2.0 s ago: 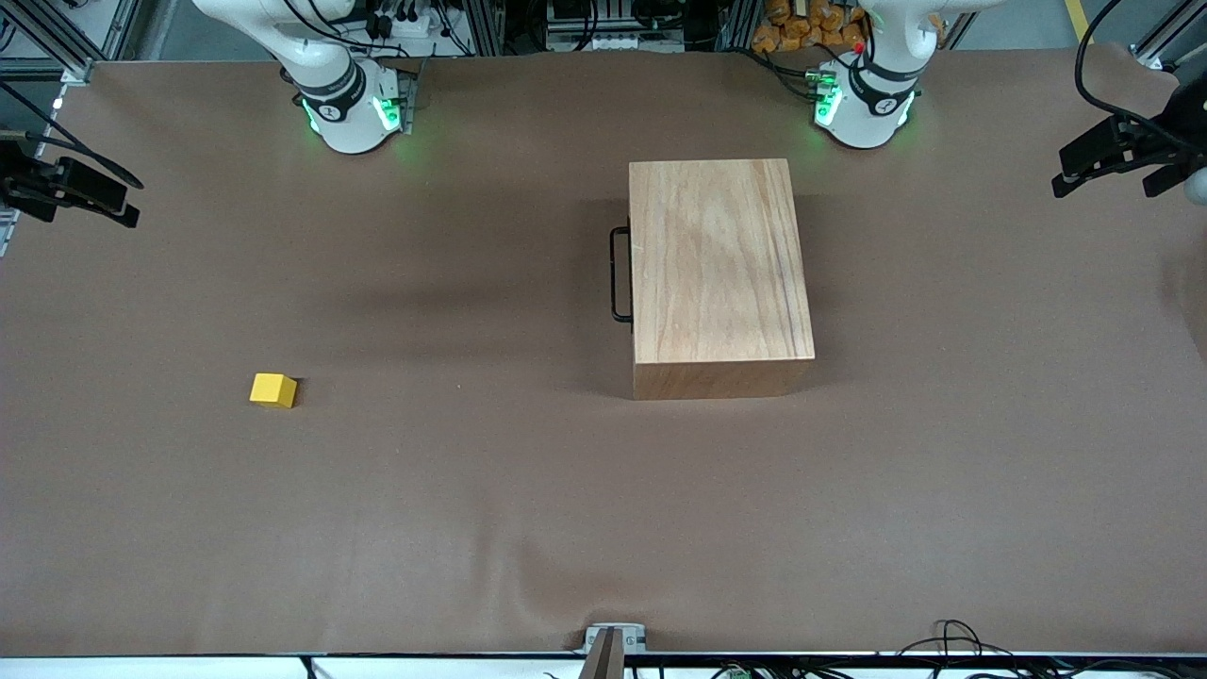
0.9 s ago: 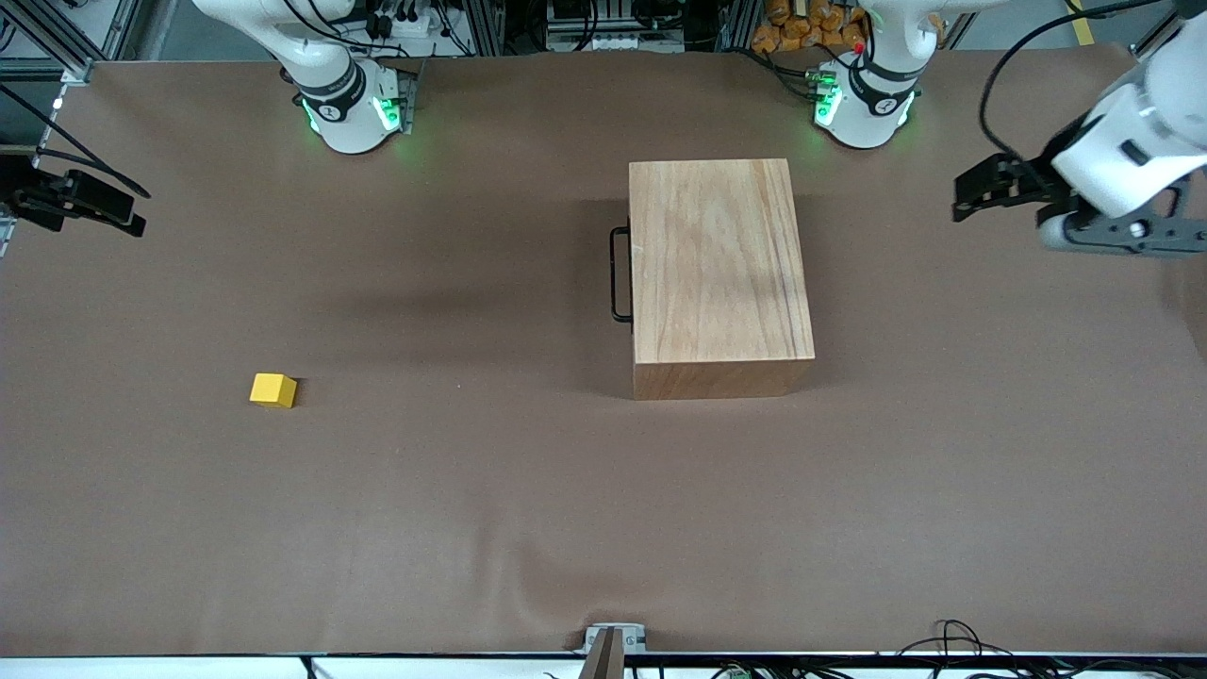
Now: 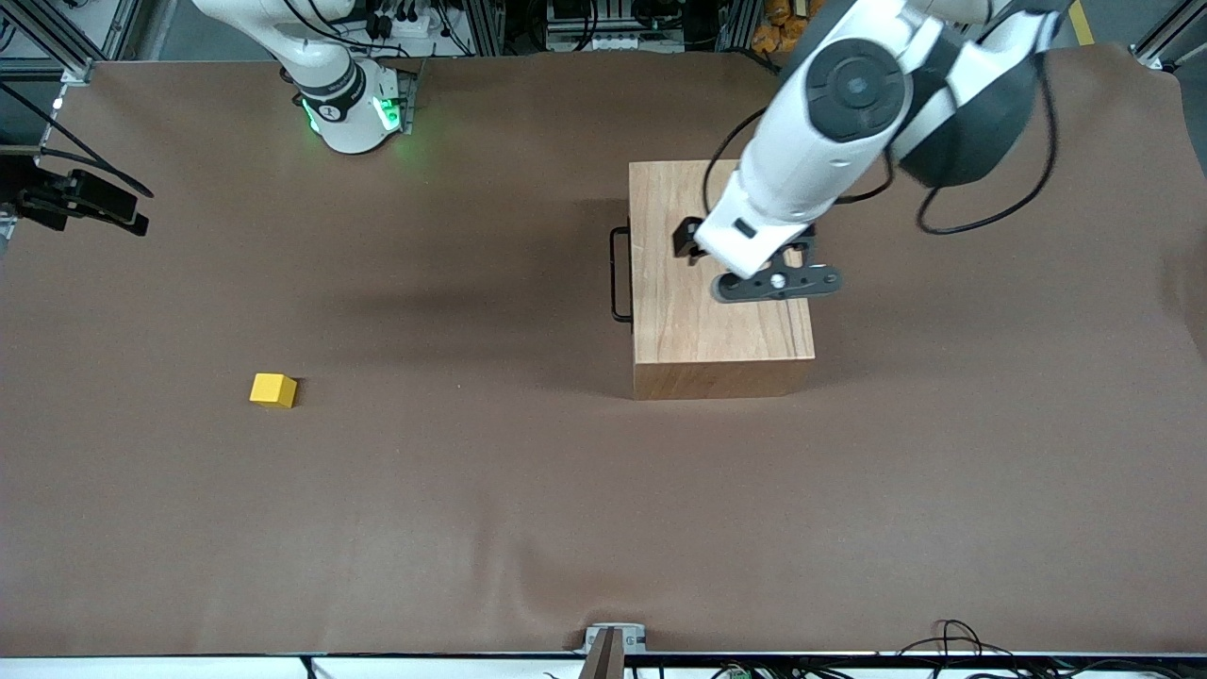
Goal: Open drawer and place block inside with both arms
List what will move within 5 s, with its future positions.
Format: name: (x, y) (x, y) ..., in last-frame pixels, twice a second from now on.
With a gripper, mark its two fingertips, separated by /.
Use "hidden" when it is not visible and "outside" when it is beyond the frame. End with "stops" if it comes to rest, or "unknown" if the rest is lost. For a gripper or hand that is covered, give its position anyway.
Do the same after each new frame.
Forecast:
wooden drawer with black handle: (703, 274) (703, 274) (703, 274) (703, 274) (703, 274) (703, 274) (703, 274) (703, 274) (698, 274) (683, 274) (664, 274)
robot's left gripper: (695, 257)/(764, 252) (604, 264)/(668, 255) (565, 267)/(622, 256) (557, 277)/(611, 264) (556, 280)/(609, 268) (558, 279)/(609, 269) (564, 282)/(614, 271) (568, 286)/(618, 277) (556, 290)/(607, 282) (538, 290)/(589, 284) (523, 286)/(574, 283)
robot's right gripper: (67, 223)/(142, 228) (77, 226)/(153, 229) (79, 224)/(154, 227) (79, 224)/(154, 227) (73, 215)/(149, 218) (72, 213)/(148, 216) (74, 214)/(150, 217) (63, 213)/(141, 216) (63, 203)/(140, 207) stops

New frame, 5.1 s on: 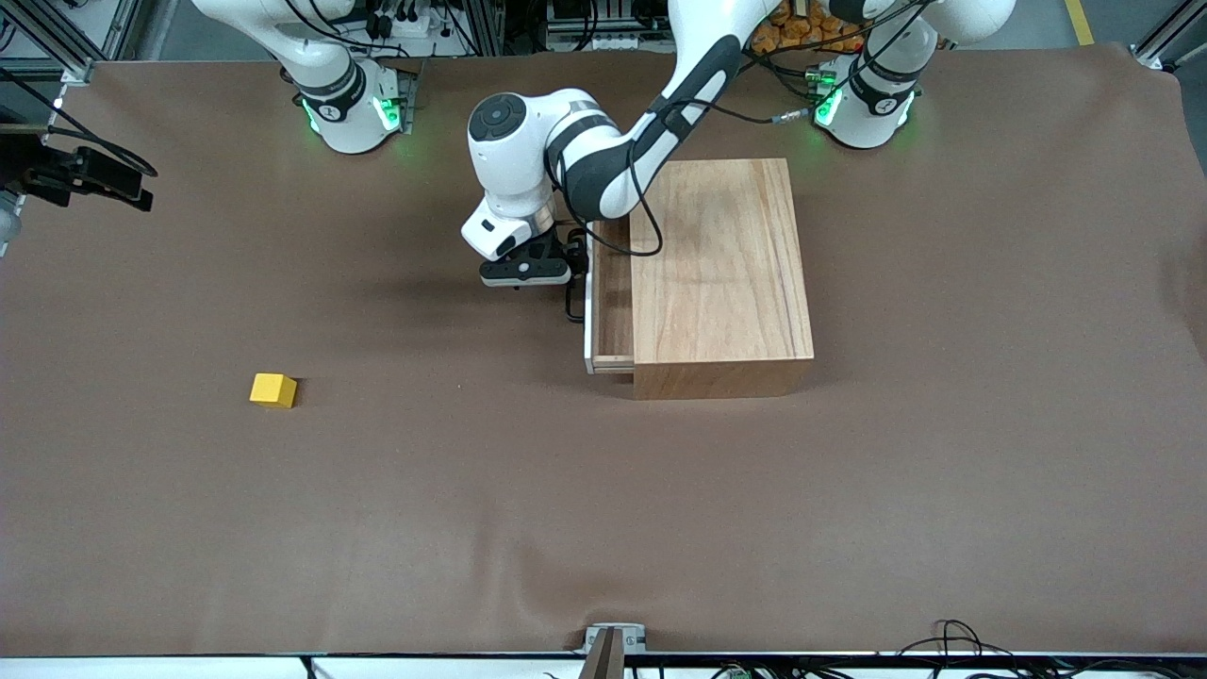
yellow block: (274, 390) (274, 390) (274, 390) (274, 390) (274, 390) (274, 390) (274, 390) (274, 390) (274, 390) (266, 392) (250, 357)
wooden drawer with black handle: (660, 274) (650, 274) (634, 274) (624, 274) stops
robot's left gripper: (517, 284)/(569, 282) (505, 281)/(557, 281) (491, 276)/(543, 279) (479, 273)/(532, 277) (466, 261)/(519, 268) (465, 250)/(522, 255) (518, 252)/(583, 254) (608, 286)/(678, 290) (726, 316)/(799, 325) (859, 332)/(933, 344) (965, 253)/(1042, 263)
robot's right gripper: (71, 199)/(147, 203) (74, 199)/(149, 203) (71, 199)/(147, 204) (76, 201)/(152, 206) (98, 238)/(171, 243) (147, 316)/(210, 323) (201, 383)/(254, 389) (243, 396)/(291, 402) (247, 391)/(293, 397) (252, 391)/(280, 394) (227, 362)/(258, 366)

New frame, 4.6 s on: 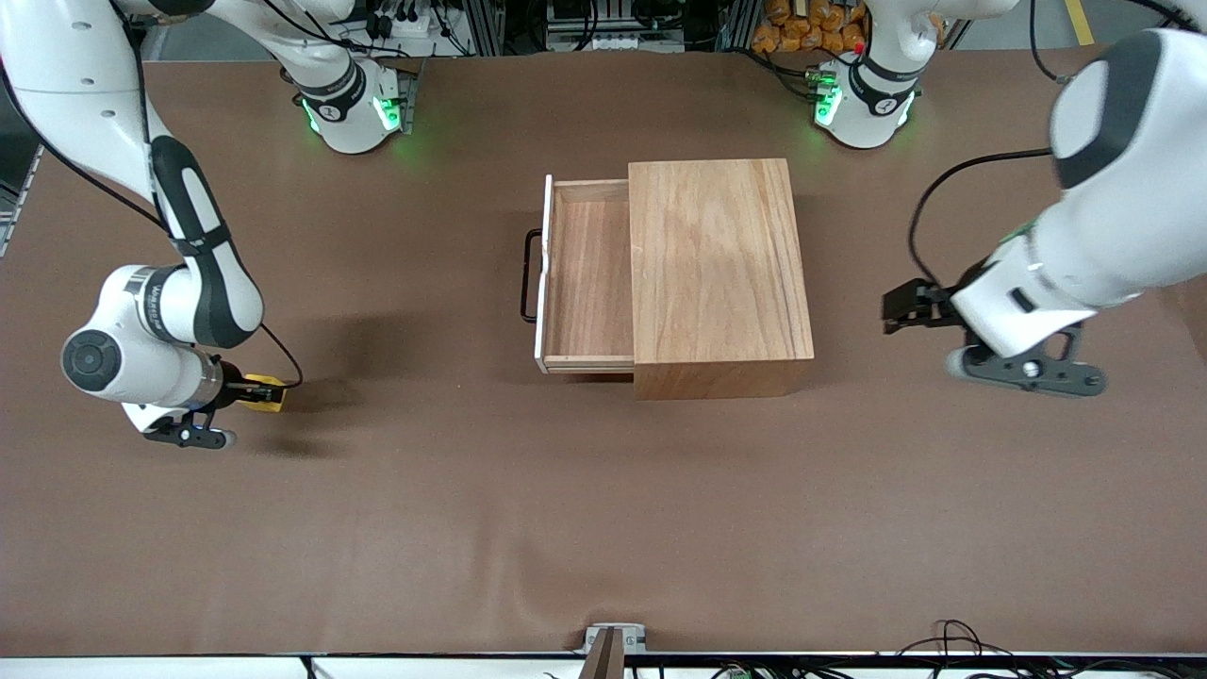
yellow block: (264, 392) (246, 346) (316, 297) (433, 275) (544, 256) (568, 259) (589, 268) (594, 274) stops
robot's left gripper: (888, 327)/(962, 340) (973, 212)/(1053, 221) (1011, 180)/(1092, 183) (1026, 223)/(1107, 226) (1040, 215)/(1123, 220) (1060, 212)/(1146, 214) (1064, 212)/(1152, 213) (1070, 213)/(1157, 213) (1095, 215)/(1181, 211) stops
robot's right gripper: (247, 392)/(275, 396) (231, 346)/(262, 349) (299, 296)/(331, 301) (436, 259)/(467, 270) (535, 246)/(562, 263) (556, 249)/(568, 278) (593, 253)/(599, 283) (592, 260)/(597, 295) (585, 252)/(592, 305) (467, 242)/(494, 296) (372, 253)/(421, 286)

